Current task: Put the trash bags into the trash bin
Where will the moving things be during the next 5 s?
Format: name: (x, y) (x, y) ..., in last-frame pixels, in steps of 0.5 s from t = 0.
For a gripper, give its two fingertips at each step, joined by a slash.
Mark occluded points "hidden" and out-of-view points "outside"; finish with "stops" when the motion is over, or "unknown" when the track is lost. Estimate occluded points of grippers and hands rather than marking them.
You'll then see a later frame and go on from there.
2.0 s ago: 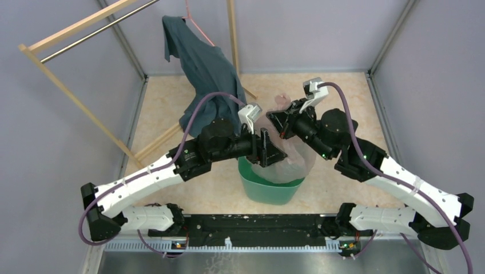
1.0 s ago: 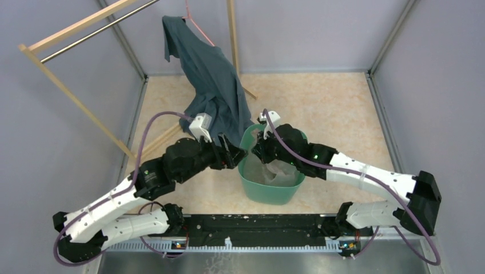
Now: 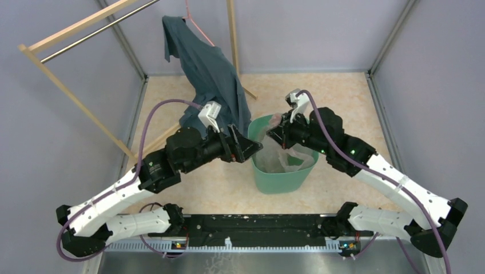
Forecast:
robot's left gripper: (245, 143)/(261, 145) (262, 124)/(278, 124) (253, 137)/(267, 137) (269, 133)/(274, 133) (268, 142)/(268, 142) (264, 145)/(264, 145) (264, 144)/(264, 144) (264, 144)/(264, 144) (247, 149)/(258, 154) (240, 134)/(256, 128) (245, 148)/(260, 143)
robot's right gripper: (267, 131)/(267, 131) (262, 144)/(262, 144) (264, 145)/(264, 145) (264, 149)/(264, 149) (279, 152)/(291, 140) (288, 151)/(304, 135) (278, 166)/(285, 141) (272, 165)/(278, 147) (280, 137)/(280, 137) (270, 136)/(270, 136) (286, 127)/(286, 127)

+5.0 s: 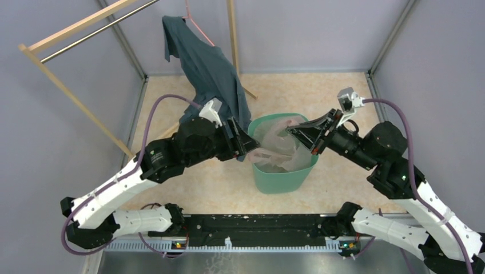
robot's left gripper: (244, 148)/(259, 143) (245, 149)/(261, 143) (253, 145)/(253, 145) (233, 144)/(233, 144) (242, 156)/(242, 156) (240, 158)/(240, 158) (241, 171)/(241, 171) (241, 181)/(241, 181) (240, 182)/(240, 182) (225, 179)/(238, 178) (227, 168)/(243, 174)
robot's right gripper: (287, 127)/(287, 126) (289, 125)/(289, 125) (294, 124)/(294, 124) (336, 119)/(336, 119) (313, 143)/(335, 141) (313, 150)/(317, 150) (321, 157)/(321, 157) (327, 175)/(327, 175) (314, 164)/(314, 164) (321, 167)/(336, 164) (303, 158)/(320, 142)

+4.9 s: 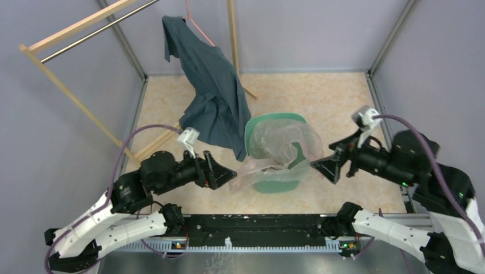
translucent pink trash bag: (280, 153) (278, 153) (280, 150) (283, 145) (280, 142) stops
robot's left gripper: (221, 168)/(236, 173) (235, 167)/(244, 170) (241, 160)/(241, 160) (233, 150)/(233, 150) (223, 139)/(223, 139) (227, 142)/(227, 142) (232, 127)/(232, 127) (229, 129)/(229, 129) (235, 148)/(235, 148) (237, 143)/(237, 143) (234, 159)/(234, 159)
robot's right gripper: (311, 161)/(328, 145) (306, 138)/(309, 135) (311, 117)/(311, 117) (317, 109)/(318, 109) (310, 107)/(311, 106) (306, 106)/(307, 106) (309, 114)/(311, 114) (305, 115)/(307, 115) (304, 113)/(306, 113) (304, 120)/(307, 120) (306, 116)/(309, 116)

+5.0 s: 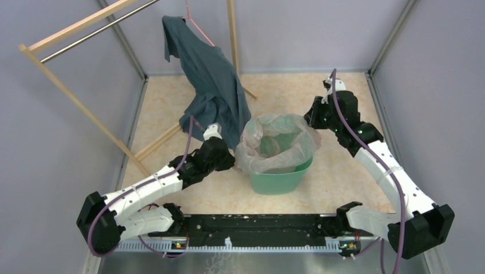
translucent pink trash bag: (277, 144) (277, 144) (277, 144) (276, 144) (276, 145) (276, 144) (278, 149) (280, 152) stops
robot's left gripper: (234, 159)/(234, 159) (234, 160)/(235, 160) (225, 166)/(239, 161) (238, 172)/(249, 168) (248, 175)/(249, 174) (248, 175)/(248, 175) (244, 185)/(244, 185) stops
robot's right gripper: (306, 116)/(309, 116) (318, 112)/(341, 114) (319, 133)/(343, 137) (310, 139)/(323, 141) (307, 150)/(310, 150) (317, 154)/(317, 154) (324, 152)/(325, 152) (320, 160)/(320, 160) (317, 160)/(318, 160) (317, 155)/(328, 161) (314, 123)/(334, 123)

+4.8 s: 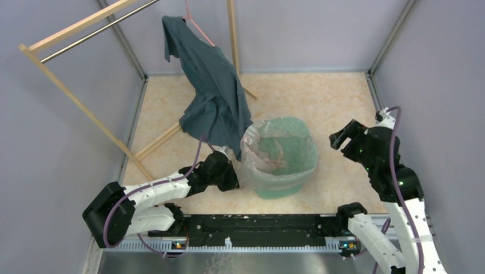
robot's right gripper: (331, 136)/(348, 144) (273, 145)/(288, 137) (274, 122)/(284, 119) (270, 142)/(281, 138) (255, 145)/(266, 141) (254, 166)/(265, 159) (270, 147)/(279, 143) (266, 148)/(282, 142) (245, 134)/(263, 129) (260, 137)/(280, 131) (262, 146)/(282, 138)

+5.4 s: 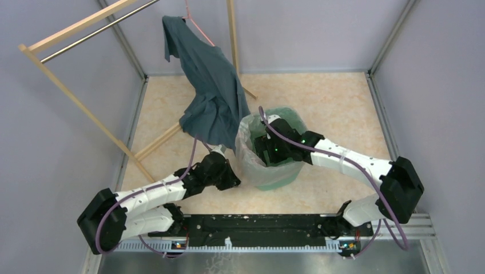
translucent pink trash bag: (271, 148) (272, 149) (273, 149) (277, 149) (293, 146) (308, 145) (308, 145) (317, 150) (338, 161) (346, 167) (346, 167)
green trash bin: (273, 148) (273, 149) (275, 149) (280, 149) (295, 146) (309, 145) (309, 145) (319, 149) (340, 161) (348, 167) (348, 167)
robot's left gripper: (241, 184)/(241, 184) (234, 183)/(237, 182) (213, 186)/(229, 181) (225, 163)/(243, 161) (255, 152)/(266, 162) (274, 160)/(284, 172) (246, 147)/(260, 149) (268, 134)/(278, 130) (306, 152)/(316, 149) (281, 145)/(298, 144) (213, 121)/(228, 129)
robot's right gripper: (258, 161)/(276, 154) (266, 170)/(284, 164) (260, 146)/(281, 138) (280, 123)/(304, 113) (289, 128)/(312, 118) (298, 128)/(322, 118) (299, 129)/(323, 118) (304, 130)/(327, 120) (307, 131)/(329, 122) (308, 133)/(331, 125) (310, 125)/(335, 115)

